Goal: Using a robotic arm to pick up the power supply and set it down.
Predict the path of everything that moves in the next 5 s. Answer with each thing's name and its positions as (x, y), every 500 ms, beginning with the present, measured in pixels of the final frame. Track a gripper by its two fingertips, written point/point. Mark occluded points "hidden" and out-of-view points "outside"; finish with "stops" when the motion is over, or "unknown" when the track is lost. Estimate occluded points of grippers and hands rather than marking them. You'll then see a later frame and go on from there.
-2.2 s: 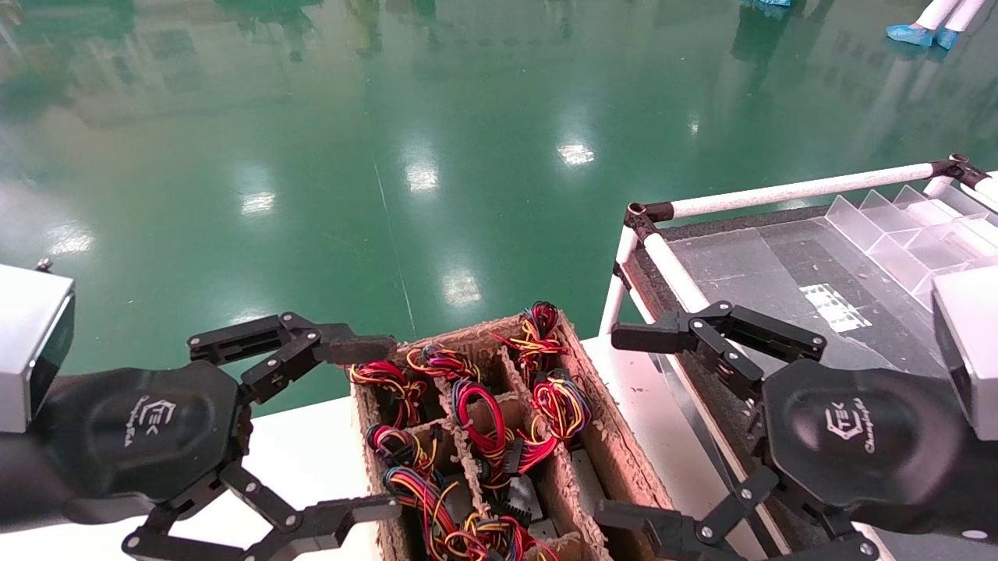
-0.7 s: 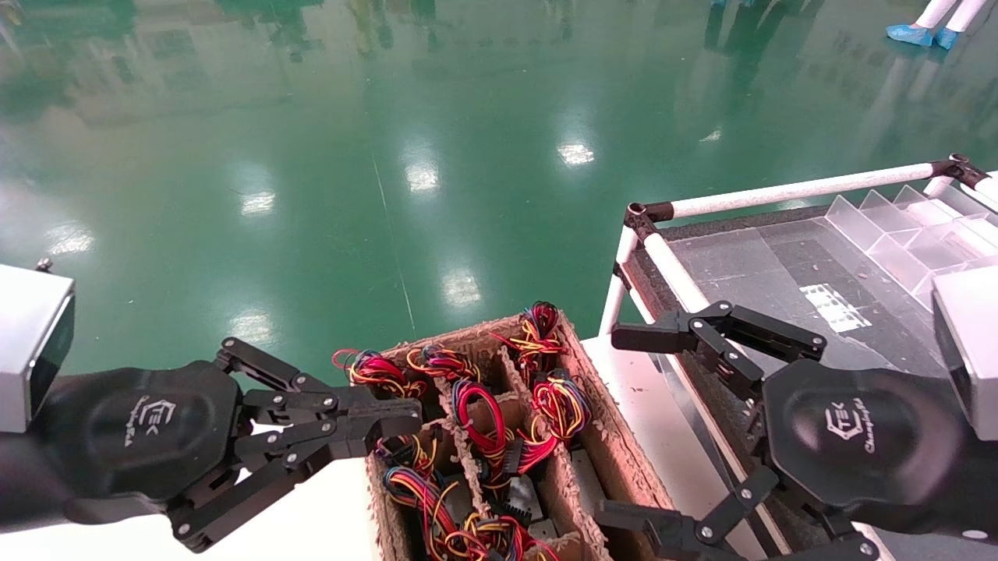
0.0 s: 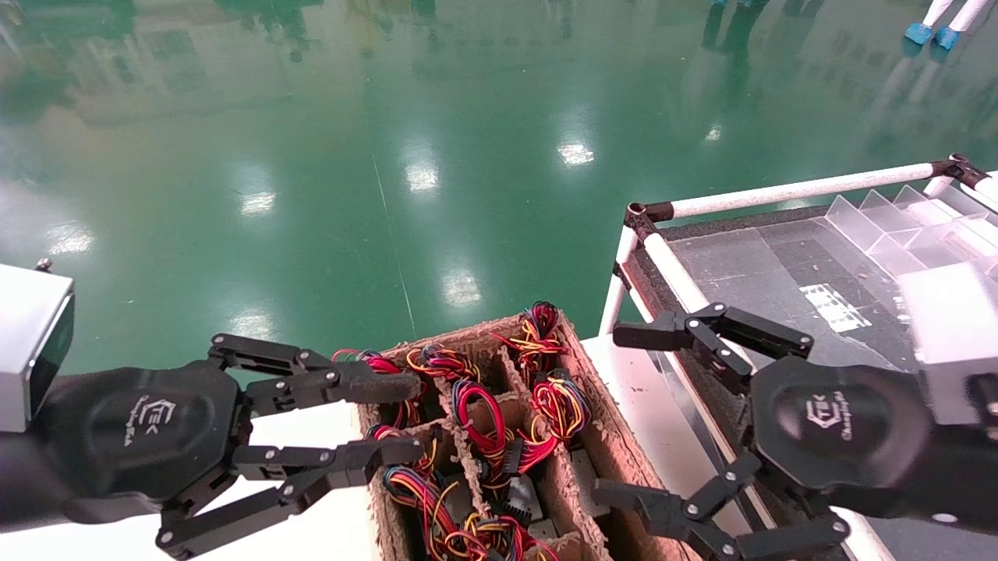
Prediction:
gray power supply with cables: (569, 455) (569, 455) (569, 455) (568, 455) (564, 457) (564, 447) (569, 397) (593, 283) (632, 177) (691, 146) (756, 155)
robot's left gripper: (360, 459)/(360, 432) (352, 488)/(353, 408) (336, 518)/(340, 389) (329, 527)/(335, 384) stops
robot's right gripper: (576, 454)/(592, 346) (562, 434)/(586, 363) (548, 448)/(571, 387) (536, 440)/(558, 389) (532, 423)/(546, 393) (534, 395)/(539, 386) (543, 309)/(546, 305) (582, 143)/(586, 139) (641, 21)/(645, 19) (712, 4)/(717, 1) (788, 21)/(794, 19)

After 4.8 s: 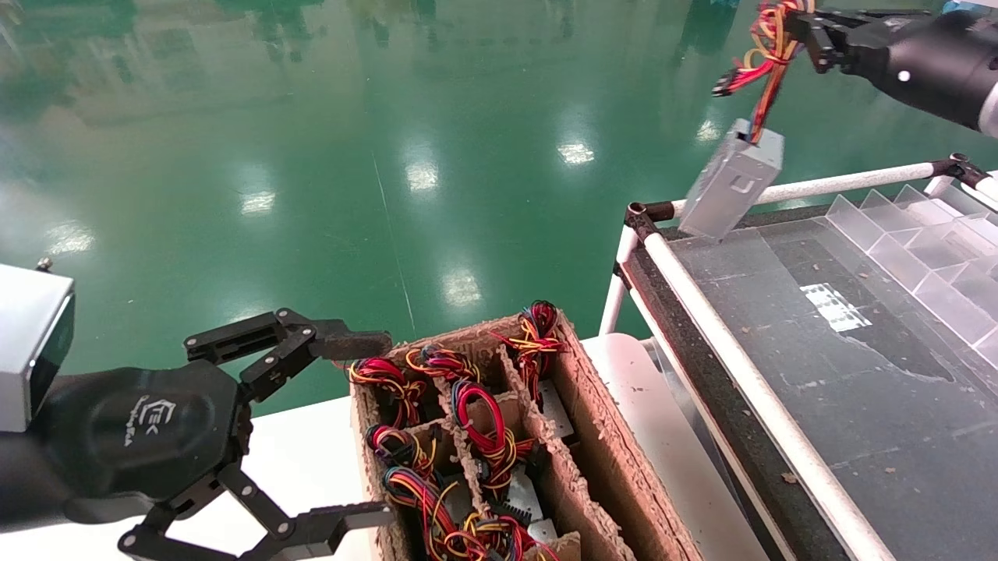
gray power supply with cables: (741, 146) (780, 167) (711, 203) (703, 203) (697, 206) (694, 208) (692, 210) stops
robot's right gripper: (764, 12)/(770, 10) (778, 46)/(783, 44) (702, 92)/(706, 89) (679, 94)/(683, 91) (679, 97)/(683, 94) (688, 97)/(692, 94) (686, 100)/(693, 97) (686, 88)/(706, 78) (700, 38)/(746, 23) (692, 50)/(749, 23) (660, 114)/(711, 70)

